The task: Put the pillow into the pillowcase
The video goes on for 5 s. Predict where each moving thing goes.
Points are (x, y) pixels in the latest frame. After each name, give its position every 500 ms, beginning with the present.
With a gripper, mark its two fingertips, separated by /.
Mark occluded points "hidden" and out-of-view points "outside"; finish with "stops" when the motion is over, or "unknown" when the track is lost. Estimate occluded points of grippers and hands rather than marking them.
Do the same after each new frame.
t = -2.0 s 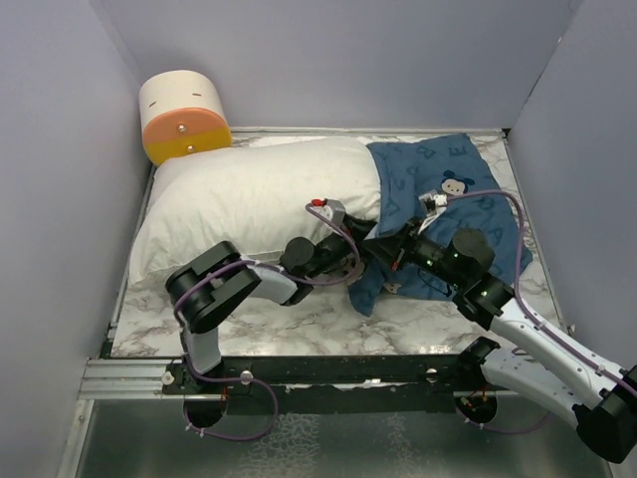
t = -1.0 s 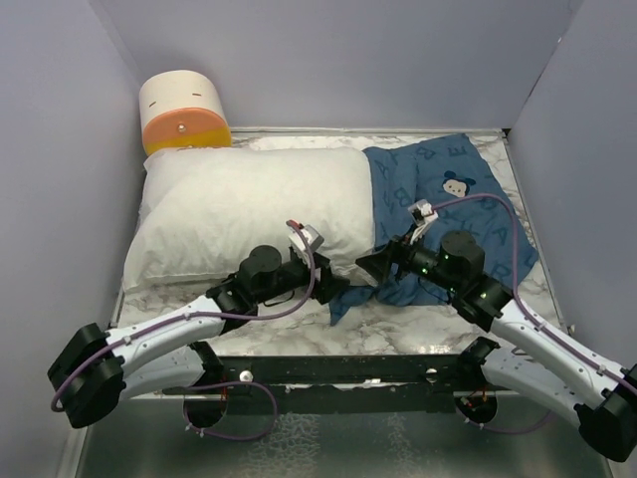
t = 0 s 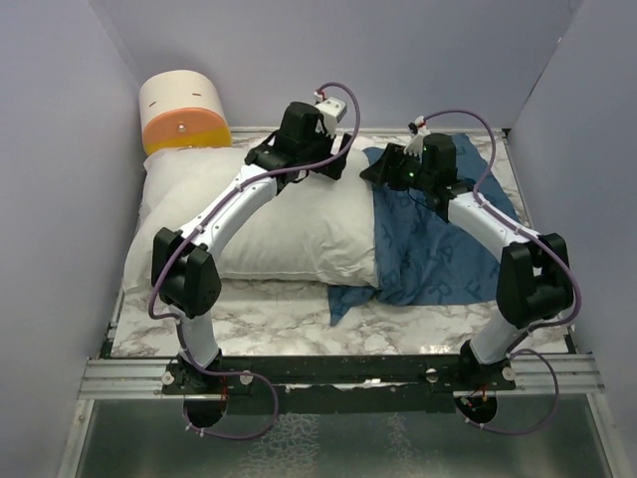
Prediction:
white pillow: (254, 214) (256, 218) (251, 222) (248, 224) (249, 225) (251, 225) (251, 224) (257, 216) (264, 202) stops
blue patterned pillowcase: (445, 223) (445, 223) (434, 227) (426, 231) (432, 232) (438, 232) (438, 232) (441, 225) (445, 205) (447, 204) (451, 204)
robot's left gripper: (314, 151)/(343, 164) (328, 185)/(329, 185) (332, 194)/(333, 195) (330, 188)/(331, 189) (322, 174)/(336, 183) (293, 186)/(319, 207) (338, 280)/(337, 319) (351, 259)/(351, 264) (363, 212)/(363, 213) (366, 220)/(366, 221) (371, 206)/(372, 206)
robot's right gripper: (363, 174)/(376, 176) (370, 178)/(370, 178) (350, 167)/(350, 167) (332, 146)/(333, 146) (340, 179)/(355, 176) (372, 261)/(384, 240) (384, 272)/(401, 263) (386, 265)/(404, 258) (394, 255)/(415, 252) (378, 265)/(392, 270) (344, 255)/(345, 255)

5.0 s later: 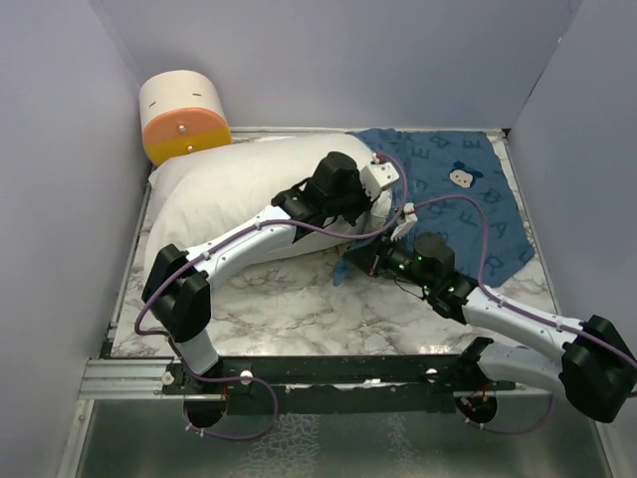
white pillow: (266, 201) (269, 205) (274, 212) (274, 216) (275, 218) (273, 218) (270, 219) (267, 219) (267, 218) (268, 218) (268, 212)
robot's left gripper: (372, 205)/(372, 205) (379, 218)/(379, 218) (368, 225)/(377, 240) (342, 195)/(360, 219) (337, 204)/(350, 220) (339, 206)/(348, 218) (343, 210)/(348, 216) (359, 222)/(360, 224) (347, 219)/(355, 228) (327, 211)/(344, 244) (344, 261)/(335, 290)
robot's right gripper: (343, 254)/(344, 254) (336, 268)/(337, 267) (385, 252)/(404, 235) (385, 245)/(405, 243) (403, 229)/(414, 230) (399, 228)/(411, 228) (398, 232)/(399, 232) (361, 222)/(361, 222) (358, 237)/(370, 234) (372, 232)/(398, 220) (376, 241)/(401, 233)

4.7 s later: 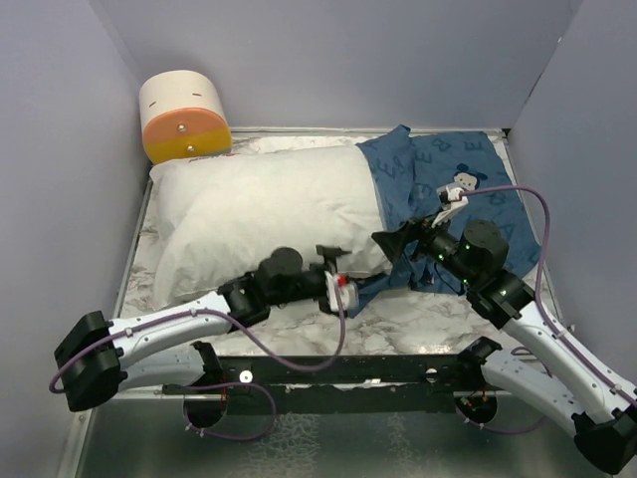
white pillow: (267, 218) (269, 208) (271, 197) (296, 207) (299, 210) (297, 203) (293, 202) (271, 204) (257, 219) (265, 203) (269, 197)
blue patterned pillowcase: (451, 211) (452, 205) (453, 199) (468, 201) (470, 199) (466, 193) (462, 187) (418, 179) (410, 207) (408, 196) (415, 194)
robot's left gripper: (352, 253)/(356, 291) (338, 248)/(330, 274) (339, 221)/(339, 222) (367, 192)/(368, 193) (372, 188)/(372, 189) (362, 170)/(362, 171) (355, 165)/(356, 166) (342, 141)/(342, 141) (324, 158)/(329, 160) (247, 139)/(280, 149) (224, 222)/(261, 225)
robot's right gripper: (374, 232)/(400, 222) (379, 243)/(403, 236) (382, 245)/(405, 235) (377, 241)/(402, 229) (388, 235)/(419, 231) (389, 231)/(424, 229) (391, 216)/(392, 216) (325, 166)/(325, 166) (319, 180)/(321, 179) (326, 191)/(346, 175) (353, 253)/(370, 237)

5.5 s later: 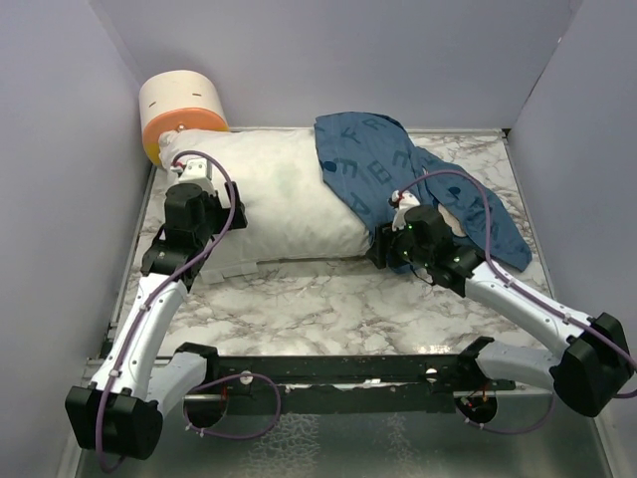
white pillow: (269, 197) (273, 197) (280, 197) (284, 197) (283, 197) (274, 197) stops
blue patterned pillowcase: (415, 194) (412, 196) (414, 201) (419, 206) (420, 206) (420, 206) (420, 206) (424, 207) (429, 207) (429, 207) (411, 208)
robot's left gripper: (205, 209)/(242, 205) (210, 211)/(231, 209) (238, 211)/(248, 211) (238, 209)/(258, 212) (267, 225)/(281, 228) (328, 246)/(341, 252) (335, 244)/(347, 247) (343, 238)/(355, 243) (357, 211)/(371, 218) (368, 216)/(374, 218) (331, 231)/(331, 231)
robot's right gripper: (367, 253)/(382, 249) (362, 245)/(362, 245) (348, 278)/(353, 274) (345, 239)/(356, 227) (353, 220)/(362, 216) (371, 218)/(373, 217) (348, 210)/(359, 205) (368, 210)/(369, 210) (387, 212)/(388, 212) (390, 217)/(391, 217) (392, 216)/(403, 214)

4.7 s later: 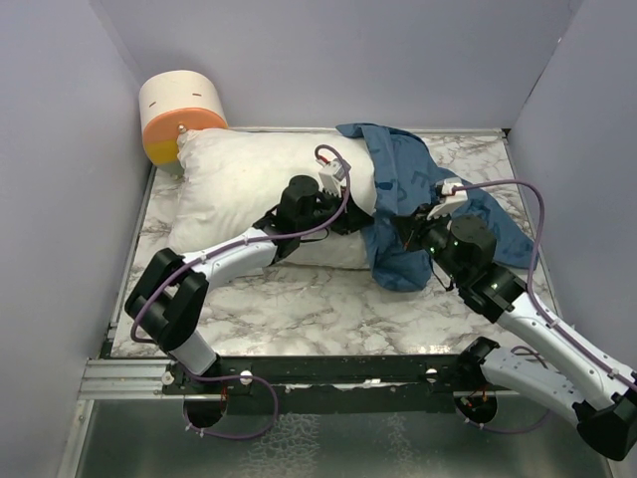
white pillow: (277, 198) (277, 197) (275, 198) (274, 198) (277, 199) (289, 202) (298, 205) (297, 206) (300, 207) (304, 208) (304, 211)
blue patterned pillowcase: (429, 207) (398, 209) (399, 217) (400, 221) (400, 222) (407, 226) (419, 230) (423, 232) (421, 230) (417, 223) (412, 194)
robot's left gripper: (372, 219)/(373, 219) (295, 253)/(295, 253) (251, 257)/(279, 257) (197, 188)/(235, 183) (181, 209)/(209, 195) (218, 209)/(238, 204) (255, 219)/(273, 220) (232, 218)/(263, 220) (207, 208)/(236, 201) (282, 218)/(282, 218) (297, 242)/(299, 242)
robot's right gripper: (393, 216)/(394, 216) (386, 218)/(404, 214) (345, 233)/(369, 220) (328, 219)/(354, 208) (315, 213)/(347, 208) (341, 217)/(342, 217) (347, 214)/(348, 214) (360, 219)/(361, 218) (352, 219)/(352, 219) (326, 196)/(327, 196) (318, 210)/(333, 202)

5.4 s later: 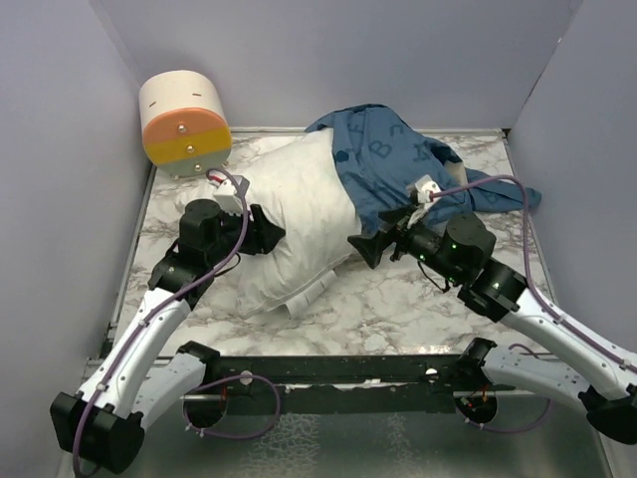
white pillow: (304, 214) (299, 212) (298, 202) (299, 187) (305, 180) (310, 186) (314, 189) (314, 192) (323, 209) (337, 224) (335, 217)
blue patterned pillowcase: (408, 171) (408, 172) (408, 173) (410, 166) (412, 150) (410, 145) (408, 140) (406, 137) (411, 133) (423, 128) (423, 123)
robot's left gripper: (271, 229)/(286, 231) (326, 273)/(346, 297) (298, 252)/(307, 280) (301, 244)/(302, 245) (319, 213)/(319, 213) (316, 201)/(316, 201) (313, 199)/(313, 199) (312, 199)/(312, 199) (329, 190)/(329, 190) (307, 183)/(307, 183) (304, 183)/(304, 183)
robot's right gripper: (348, 235)/(377, 213) (382, 239)/(411, 236) (383, 236)/(410, 236) (385, 237)/(412, 235) (387, 208)/(419, 201) (389, 190)/(423, 174) (388, 150)/(422, 131) (388, 137)/(391, 135) (390, 118)/(391, 117) (371, 142)/(377, 138) (385, 161)/(417, 140)

